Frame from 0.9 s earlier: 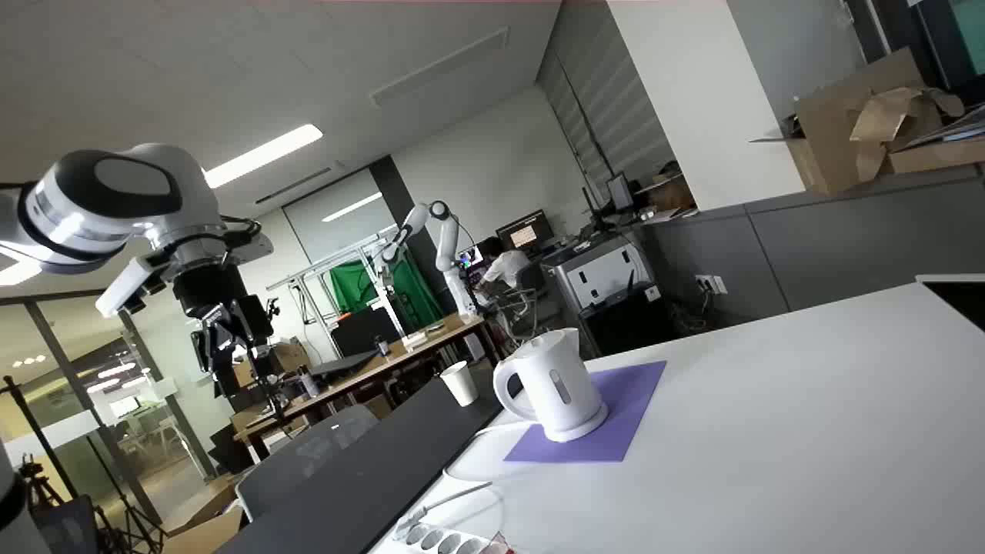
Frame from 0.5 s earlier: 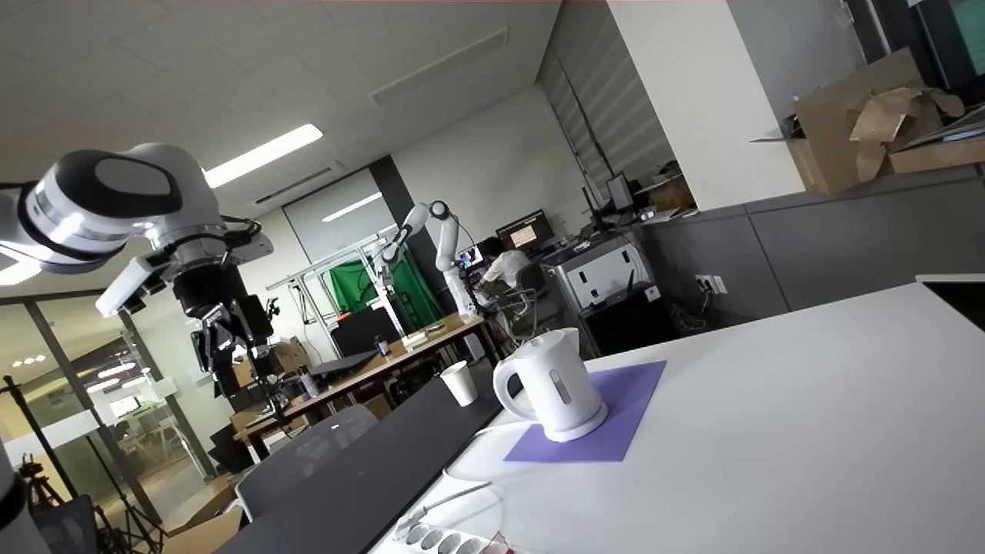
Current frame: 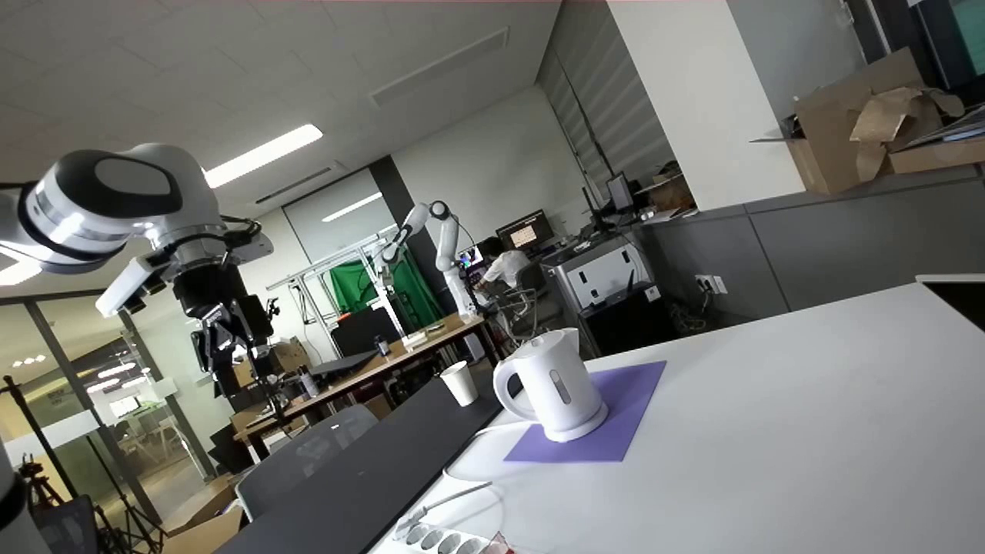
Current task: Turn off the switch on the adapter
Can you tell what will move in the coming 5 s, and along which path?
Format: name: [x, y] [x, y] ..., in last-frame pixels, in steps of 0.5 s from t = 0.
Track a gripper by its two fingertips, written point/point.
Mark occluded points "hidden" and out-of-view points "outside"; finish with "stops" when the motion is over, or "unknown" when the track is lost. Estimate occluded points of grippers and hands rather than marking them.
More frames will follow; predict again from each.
gripper: [267, 374]/[235, 392] [295, 365]/[264, 386] [371, 373]/[352, 381] [398, 404]/[396, 404] [402, 414]/[402, 414] [403, 416]/[402, 416] [403, 416]/[403, 416] [438, 430]/[438, 430] [464, 502]/[464, 502] [496, 550]/[496, 550] outside

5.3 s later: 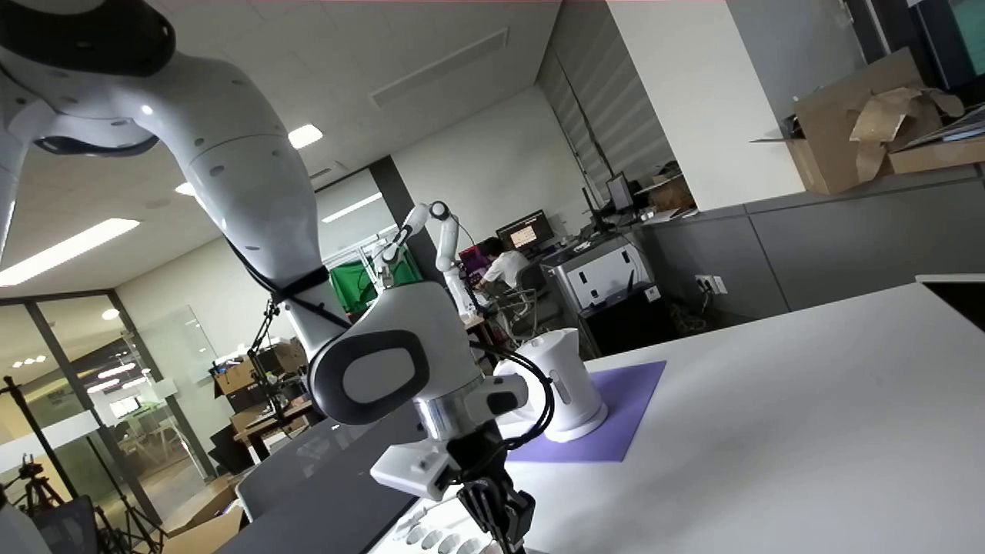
gripper: outside outside outside outside outside outside outside [518, 527]/[518, 527] [506, 502]/[506, 502] [495, 463]/[495, 463] [489, 465]/[484, 466]

